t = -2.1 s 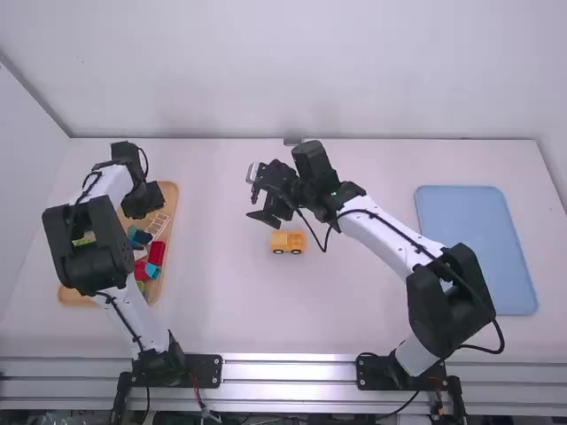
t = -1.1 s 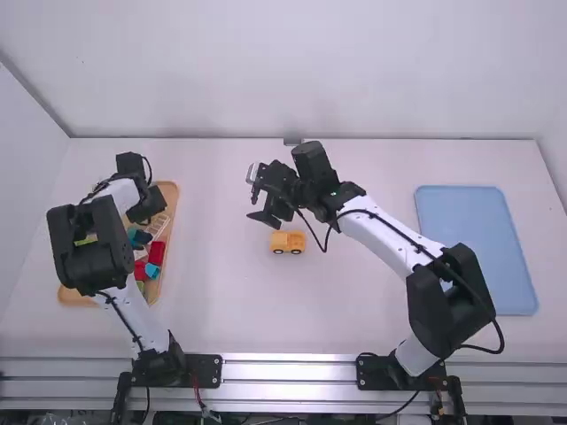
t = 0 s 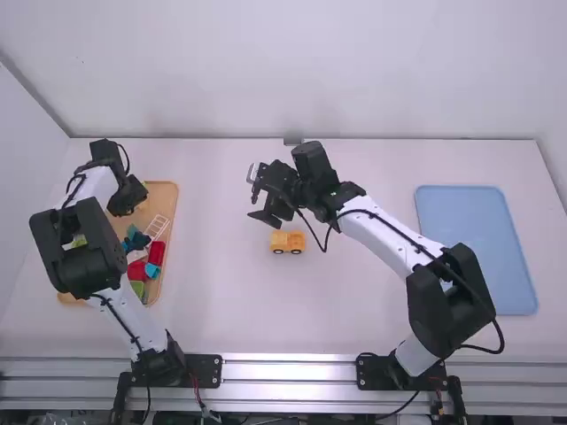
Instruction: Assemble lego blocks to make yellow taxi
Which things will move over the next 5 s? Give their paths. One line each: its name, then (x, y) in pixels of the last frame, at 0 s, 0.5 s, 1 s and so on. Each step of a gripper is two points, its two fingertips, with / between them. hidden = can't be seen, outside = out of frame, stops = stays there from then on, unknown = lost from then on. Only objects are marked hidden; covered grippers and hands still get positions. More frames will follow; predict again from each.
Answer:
robot's left gripper: (126, 208)/(138, 200) (135, 211)/(137, 209) (127, 207)/(140, 197) (127, 199)/(147, 185) (132, 206)/(153, 194) (141, 201)/(144, 200) (131, 198)/(147, 188) (125, 196)/(145, 185) (132, 199)/(152, 189) (134, 201)/(150, 191) (138, 199)/(146, 194)

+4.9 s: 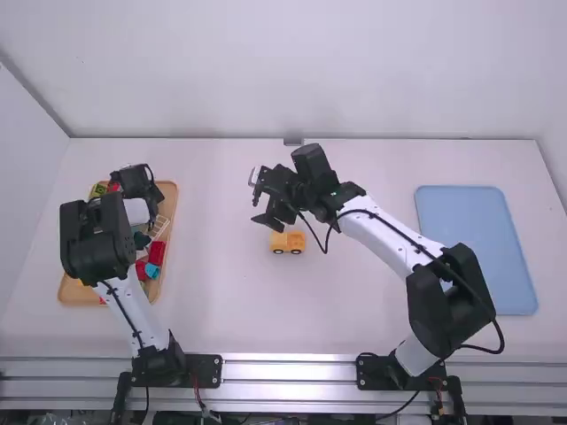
robot's left gripper: (137, 196)/(145, 192) (140, 200)/(148, 195) (136, 203)/(145, 199) (122, 220)/(134, 212) (118, 223)/(138, 208) (121, 225)/(139, 211) (122, 226)/(134, 216) (123, 222)/(131, 216) (120, 217)/(125, 211) (119, 219)/(122, 212) (183, 222)/(186, 214)

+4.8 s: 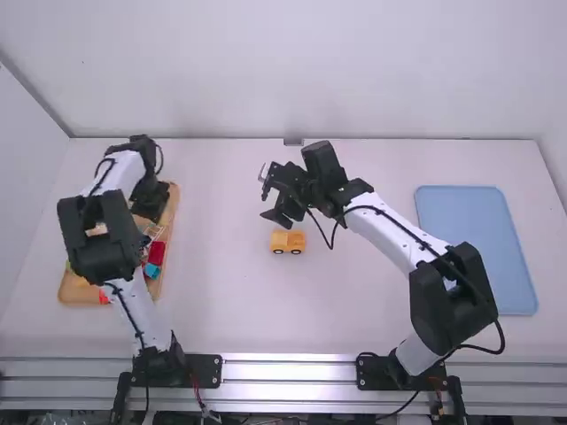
small yellow block: hidden hidden (239, 235) (238, 192) (276, 186) (303, 208) (327, 236) (335, 246) stops
robot's left gripper: (155, 220)/(158, 213) (216, 228)/(218, 220) (234, 238)/(235, 230) (230, 196)/(236, 190) (275, 169)/(281, 173) (326, 216)/(327, 224) (335, 244)/(334, 252) (328, 229)/(328, 260) (285, 190)/(285, 220) (259, 189)/(261, 217) (269, 214)/(265, 247)
robot's right gripper: (262, 214)/(274, 179) (268, 209)/(281, 175) (288, 200)/(303, 170) (302, 190)/(320, 162) (337, 184)/(368, 159) (372, 211)/(412, 197) (383, 213)/(424, 205) (371, 213)/(408, 203) (333, 221)/(356, 193) (324, 254)/(330, 222) (334, 261)/(336, 235)

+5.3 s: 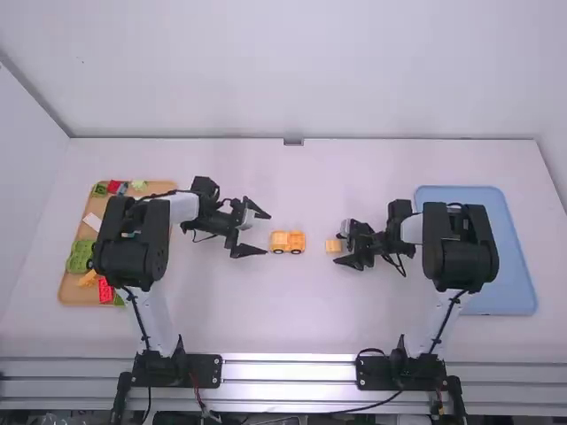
small yellow block: (334, 246) (334, 243) (328, 237) (310, 225) (301, 232) (294, 239) (291, 240) stops
robot's left gripper: (271, 218)/(266, 251) (276, 218)/(272, 251) (286, 222)/(287, 254) (282, 228)/(285, 256) (286, 232)/(287, 257) (287, 236)/(287, 254) stops
robot's right gripper: (334, 260)/(337, 237) (332, 248)/(333, 236) (330, 246)/(330, 237) (309, 229)/(308, 219) (298, 239)/(299, 229) (295, 248)/(295, 238) (295, 244)/(295, 234) (296, 246)/(297, 233) (294, 246)/(295, 228) (293, 242)/(293, 242) (291, 241)/(291, 241)

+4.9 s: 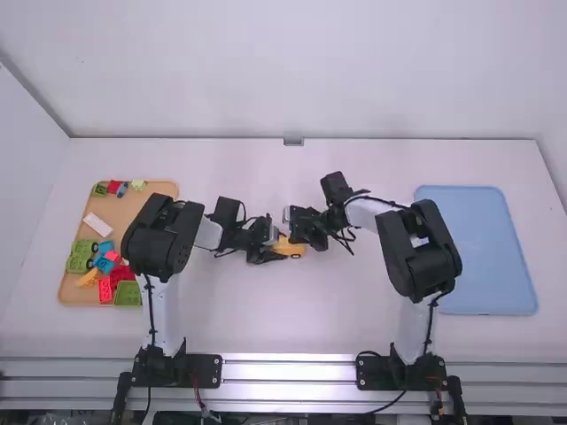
robot's left gripper: (286, 238)/(286, 256) (286, 229)/(287, 260) (267, 209)/(275, 239) (151, 192)/(192, 194) (60, 255)/(98, 220) (23, 279)/(45, 236) (45, 269)/(64, 230) (75, 282)/(84, 248) (97, 288)/(91, 265) (93, 281)/(89, 263) (97, 285)/(91, 267)
robot's right gripper: (291, 241)/(291, 241) (300, 225)/(302, 195) (282, 209)/(284, 176) (245, 205)/(247, 170) (228, 212)/(233, 176) (225, 214)/(228, 178) (225, 213)/(228, 177) (227, 211)/(232, 175) stops

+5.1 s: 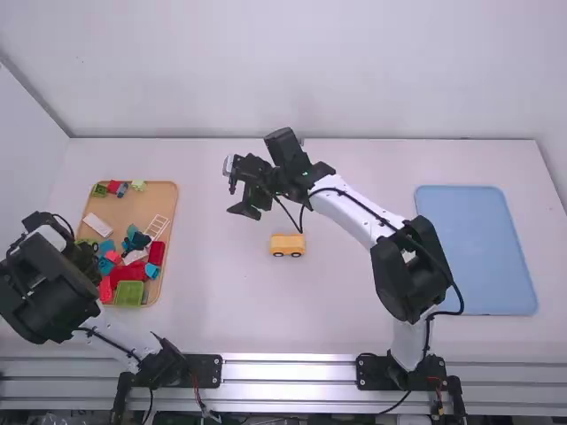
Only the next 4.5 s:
yellow curved roof piece: hidden hidden hidden hidden hidden hidden hidden (205, 166) (235, 166) (266, 166)
green wheeled chassis: (82, 255) (83, 253) (83, 253) (83, 252) (83, 251) (86, 246) stops
robot's left gripper: (95, 287)/(89, 269) (93, 289)/(87, 272) (94, 288)/(89, 274) (94, 284)/(90, 275) (97, 278)/(96, 271) (91, 268)/(92, 261) (80, 225)/(85, 219) (199, 171)/(205, 173) (250, 167)/(256, 172) (262, 166)/(268, 170)
robot's right gripper: (230, 209)/(235, 173) (230, 208)/(236, 172) (230, 208)/(236, 172) (230, 208)/(236, 172) (230, 208)/(236, 172) (237, 202)/(244, 168) (238, 185)/(252, 153) (262, 169)/(276, 149) (264, 166)/(274, 151) (261, 164)/(271, 152)

